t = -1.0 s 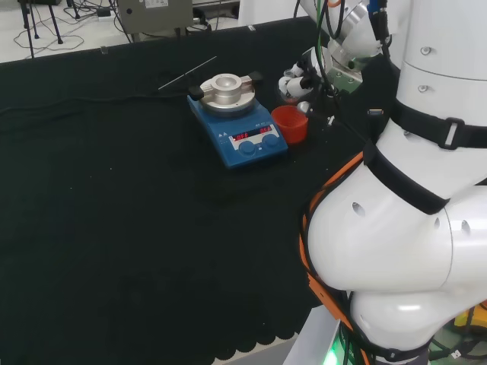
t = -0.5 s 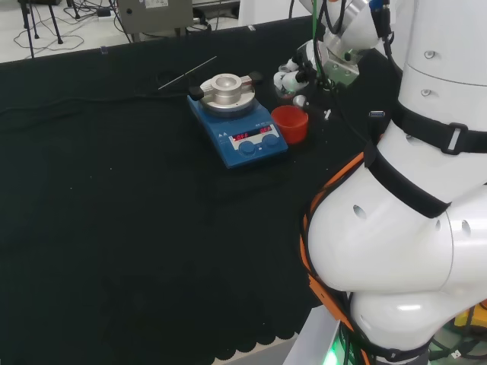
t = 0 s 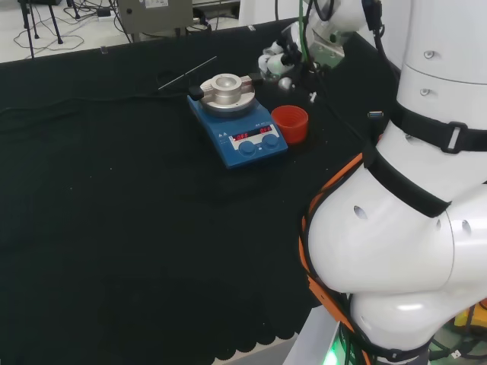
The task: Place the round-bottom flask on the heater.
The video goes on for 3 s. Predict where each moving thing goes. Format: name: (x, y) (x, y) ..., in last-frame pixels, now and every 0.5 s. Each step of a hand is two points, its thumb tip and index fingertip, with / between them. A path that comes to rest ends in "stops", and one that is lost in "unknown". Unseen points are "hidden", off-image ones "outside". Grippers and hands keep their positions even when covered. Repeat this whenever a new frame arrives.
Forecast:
clear glass round-bottom flask: (269, 68) (248, 59) (233, 60) (227, 66) stops
robot hand: (284, 83)/(263, 64) (264, 70)/(241, 54) (249, 67)/(226, 55) (244, 70)/(220, 61) (246, 73)/(221, 64) stops

